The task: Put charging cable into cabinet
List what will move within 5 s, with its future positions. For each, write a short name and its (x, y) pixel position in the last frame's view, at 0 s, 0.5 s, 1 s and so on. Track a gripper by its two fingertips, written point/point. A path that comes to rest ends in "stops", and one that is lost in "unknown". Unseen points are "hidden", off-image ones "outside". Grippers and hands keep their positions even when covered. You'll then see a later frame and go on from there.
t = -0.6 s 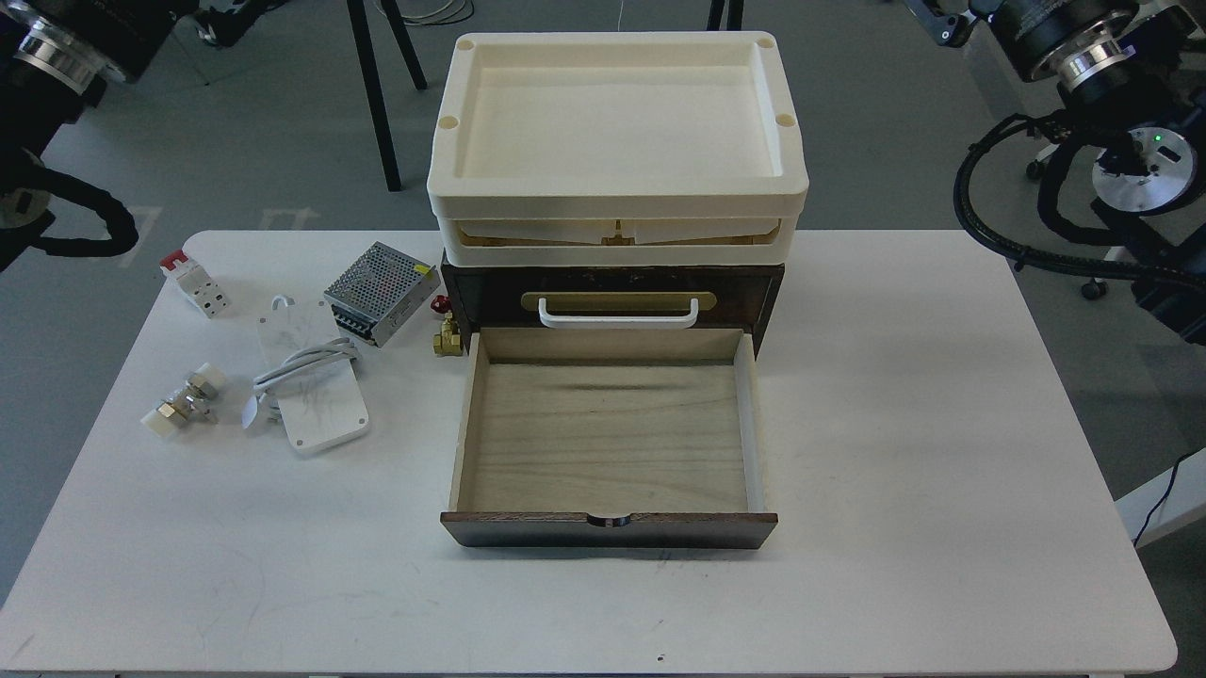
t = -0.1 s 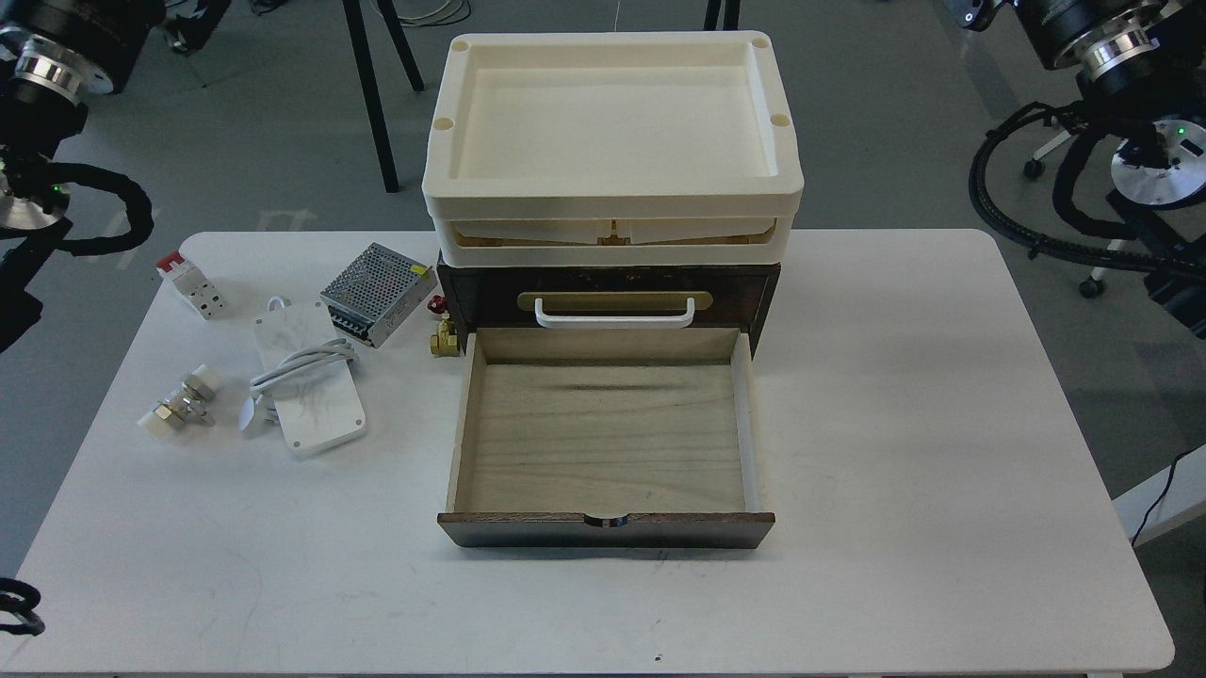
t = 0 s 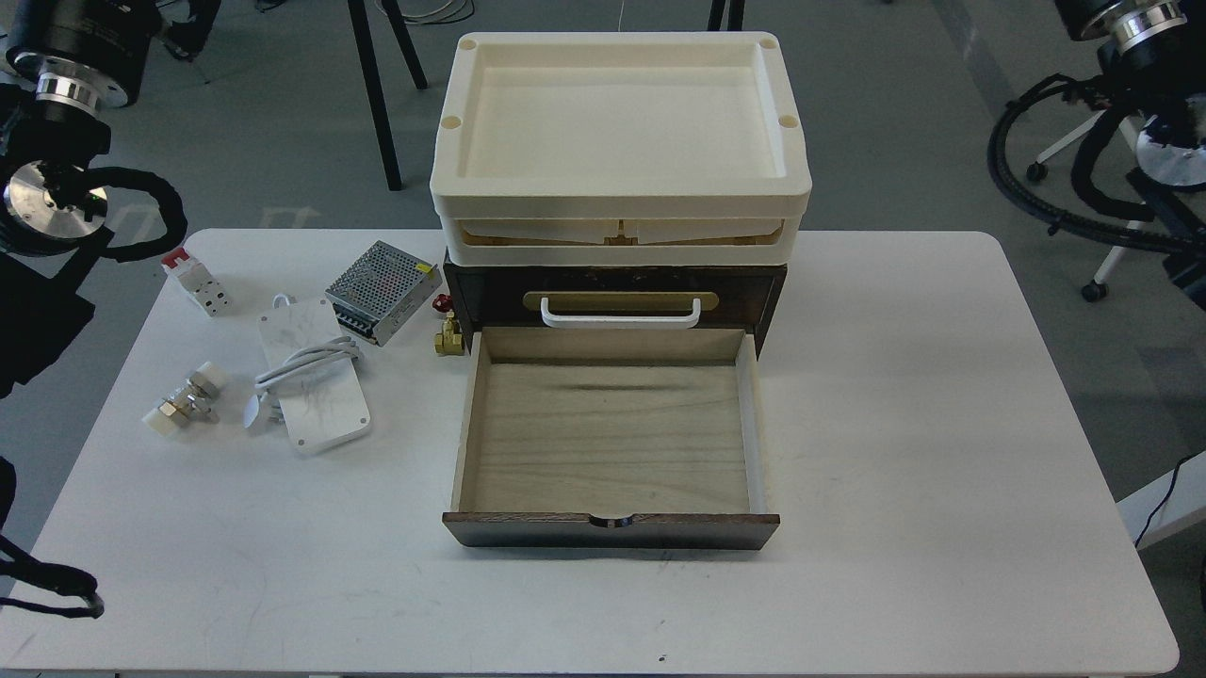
white power strip with coiled cable: (309, 379) (309, 379) (309, 379) (309, 379) (309, 379) (310, 378) (316, 376) (347, 362) (459, 364) (612, 408) (588, 420)
robot's left gripper: outside outside (342, 330)/(291, 286) (338, 377)/(295, 330) (327, 392)/(295, 354) (315, 393)/(296, 370) (313, 374)/(313, 374) (280, 343)/(280, 343) (438, 334)/(438, 334) (571, 401)/(571, 401) (580, 393)/(562, 395)

